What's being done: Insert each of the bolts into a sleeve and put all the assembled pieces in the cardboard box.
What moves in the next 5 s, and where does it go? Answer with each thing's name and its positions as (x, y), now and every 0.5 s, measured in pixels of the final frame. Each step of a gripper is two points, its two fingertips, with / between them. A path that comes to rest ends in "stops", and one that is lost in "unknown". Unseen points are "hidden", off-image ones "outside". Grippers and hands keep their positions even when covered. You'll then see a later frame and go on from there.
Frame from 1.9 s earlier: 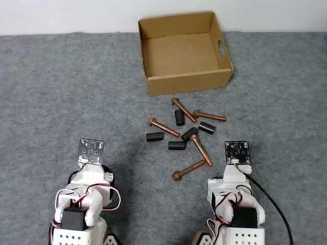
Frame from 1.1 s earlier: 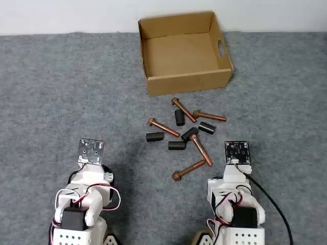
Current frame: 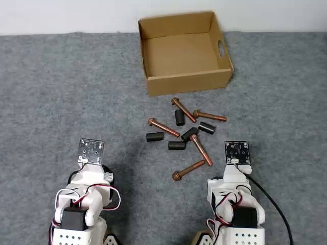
black sleeve: (207, 128) (207, 128) (207, 128) (207, 128) hidden hidden hidden hidden hidden hidden (261, 171)
left gripper: (100, 168)/(104, 168) (100, 168)/(104, 168) (100, 168)/(104, 168) (100, 168)/(104, 168) (100, 168)/(104, 168) (100, 168)/(104, 168) (100, 168)/(104, 168) (100, 168)/(104, 168) (100, 168)/(104, 168) (100, 168)/(104, 168) (100, 158)/(104, 158)
right gripper: (217, 179)/(221, 179) (217, 179)/(221, 179) (223, 162)/(227, 161) (224, 148)/(229, 145) (210, 138)/(219, 130) (202, 135)/(213, 125) (203, 134)/(211, 124) (210, 134)/(218, 125) (239, 137)/(250, 134) (265, 162)/(275, 166) (253, 169)/(265, 175)

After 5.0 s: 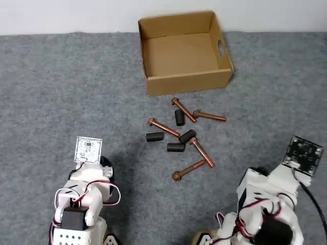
black sleeve: (261, 171) (260, 171) (260, 171) (260, 171) (260, 171) (259, 171) (257, 170) (240, 167) (212, 163) (189, 161) (179, 165)
copper bolt: (202, 152) (202, 152) (202, 152) (202, 152) (202, 152) (202, 150) (201, 145) (194, 139) (183, 133) (179, 133) (158, 135)
copper bolt: (188, 170) (188, 170) (188, 170) (188, 170) (188, 170) (184, 171) (175, 175) (171, 177) stops
left gripper: (100, 158)/(104, 158) (126, 152)/(134, 152) (151, 145)/(164, 146) (177, 139)/(194, 139) (184, 143)/(198, 141) (190, 142)/(202, 140) (196, 135)/(204, 134) (191, 128)/(199, 128) (179, 120)/(188, 121) (171, 121)/(179, 126) (150, 126)/(158, 129)
right gripper: (253, 169)/(265, 175) (253, 169)/(265, 174) (253, 169)/(264, 174) (252, 168)/(264, 174) (252, 168)/(264, 174) (252, 168)/(263, 174) (250, 168)/(262, 173) (232, 166)/(245, 169) (205, 164)/(218, 164) (183, 164)/(196, 160) (173, 168)/(185, 163)

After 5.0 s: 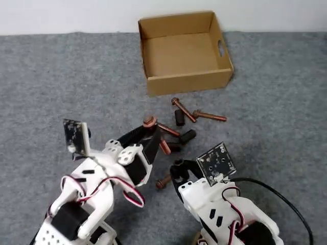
black sleeve: (179, 165) (177, 164) (174, 165) (174, 166) (187, 154) (205, 116) (207, 86) hidden hidden hidden hidden
copper bolt: (158, 135) (164, 141) (170, 157) (174, 161) (188, 149) (206, 112) (209, 68) (212, 47) hidden hidden hidden
left gripper: (150, 126)/(158, 129) (156, 133)/(165, 136) (164, 152)/(173, 158) (156, 157)/(178, 170) (131, 150)/(152, 162) (101, 143)/(105, 144) (95, 145)/(99, 147) stops
right gripper: (173, 168)/(185, 163) (171, 165)/(183, 158) (170, 168)/(181, 159) (170, 168)/(182, 157) (181, 154)/(194, 146) (197, 114)/(212, 113) (200, 69)/(214, 69) (202, 53)/(214, 53) (197, 64)/(209, 63) (195, 78)/(208, 77) (189, 99)/(202, 96)

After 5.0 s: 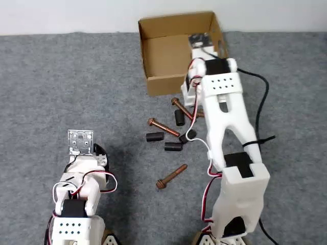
black sleeve: (179, 117) (179, 117) hidden hidden hidden (248, 143) (253, 149) (251, 155) (253, 154) (256, 156) (256, 156)
left gripper: (95, 144)/(99, 146) (95, 144)/(99, 146) (95, 144)/(99, 146) (95, 144)/(99, 146) (95, 144)/(99, 146) (100, 147)/(104, 148) (105, 147)/(109, 149) (113, 138)/(118, 138) (135, 119)/(145, 117) (147, 119)/(162, 114) (148, 125)/(162, 118)
right gripper: (189, 99)/(202, 96) (173, 121)/(187, 118) (173, 122)/(186, 120) (174, 122)/(186, 120) (190, 121)/(201, 120) (223, 135)/(235, 138) (242, 150)/(256, 156) (242, 156)/(255, 162) (243, 155)/(256, 162) (247, 156)/(260, 163) (247, 156)/(260, 163)

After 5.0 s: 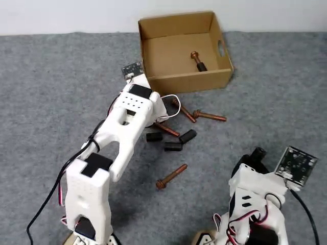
black sleeve: (256, 156) (256, 156) (256, 156) (256, 156) (251, 156) (245, 155) (225, 154) (209, 157) (181, 170) (174, 165) (168, 160)
copper bolt: (163, 128) (163, 128) (165, 130) (162, 131) (165, 123) (168, 115) (160, 124) (150, 135) (146, 137) (148, 139) (150, 141)
black sleeve: (155, 137) (155, 137) (155, 137) (154, 138) (150, 143) (146, 148) (145, 150) hidden hidden hidden hidden
black sleeve: (173, 146) (173, 146) (173, 146) (173, 146) (174, 153) (175, 159) (175, 161) (175, 161) (175, 161) hidden hidden
left gripper: (148, 125)/(162, 118) (150, 122)/(164, 116) (153, 133)/(168, 126) (153, 131)/(165, 124) (158, 119)/(168, 114) (163, 107)/(171, 105) (156, 113)/(163, 112) (146, 123)/(156, 123) (137, 128)/(148, 128) (138, 131)/(149, 131) (139, 134)/(151, 134)
right gripper: (247, 156)/(260, 163) (247, 156)/(260, 163) (247, 157)/(260, 164) (247, 157)/(260, 164) (242, 157)/(255, 163) (237, 157)/(250, 162) (217, 158)/(230, 160) (202, 162)/(215, 161) (175, 177)/(188, 170) (169, 171)/(181, 164) (164, 165)/(174, 157)

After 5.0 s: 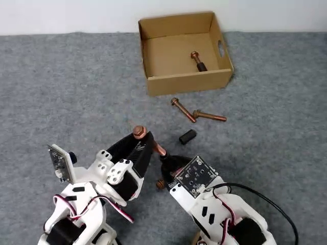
black sleeve: (168, 160) (167, 162) (170, 162) (180, 158) (194, 138) (203, 119) hidden hidden hidden hidden hidden
copper bolt: (150, 141) (158, 152) (168, 156) (179, 151) (194, 131) (200, 101) (188, 71) (181, 53) hidden hidden hidden
left gripper: (139, 134)/(151, 134) (149, 145)/(159, 150) (147, 149)/(155, 155) (126, 140)/(131, 143) (107, 138)/(110, 139) (96, 140)/(100, 141) (96, 145)/(100, 146) (96, 149)/(100, 149) (94, 149)/(98, 149) stops
right gripper: (164, 165)/(174, 157) (163, 165)/(173, 156) (166, 163)/(176, 153) (175, 159)/(186, 149) (187, 140)/(200, 135) (192, 112)/(206, 110) (183, 80)/(196, 78) (177, 64)/(190, 61) (176, 68)/(190, 65) (175, 77)/(190, 74) (178, 101)/(191, 99)

